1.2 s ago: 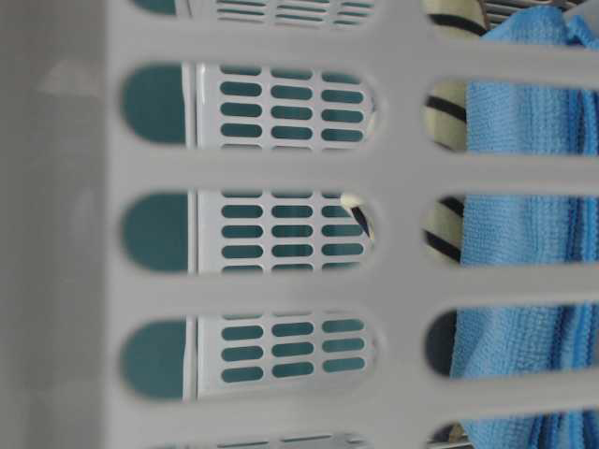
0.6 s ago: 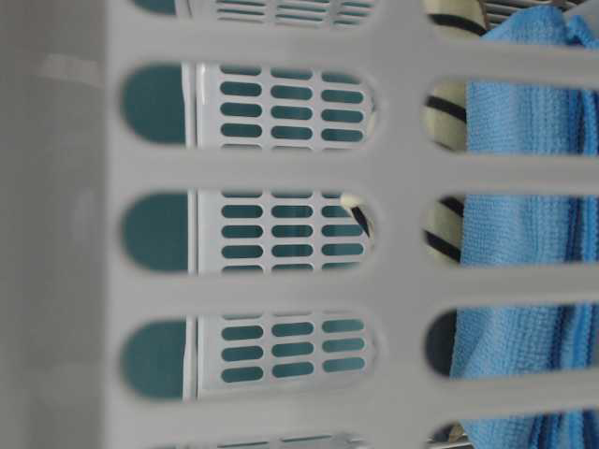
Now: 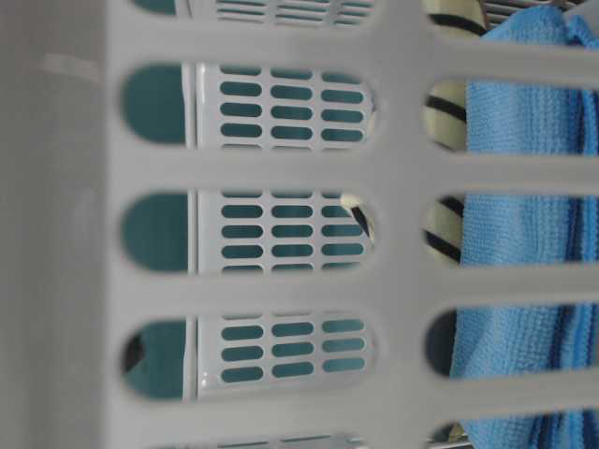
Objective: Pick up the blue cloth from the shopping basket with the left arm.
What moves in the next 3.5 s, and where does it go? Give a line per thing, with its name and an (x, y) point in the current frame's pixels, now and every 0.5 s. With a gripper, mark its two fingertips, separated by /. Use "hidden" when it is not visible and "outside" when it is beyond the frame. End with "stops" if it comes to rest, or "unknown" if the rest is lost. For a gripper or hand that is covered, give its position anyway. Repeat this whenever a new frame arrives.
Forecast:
blue cloth: (532, 243) (532, 243) (534, 244) (540, 254) (455, 276) hidden hidden hidden
black robot gripper: (142, 337)/(140, 355) (339, 278)/(306, 256) (524, 238)/(458, 234) (593, 248)/(536, 241) (503, 257)/(481, 252) outside outside outside

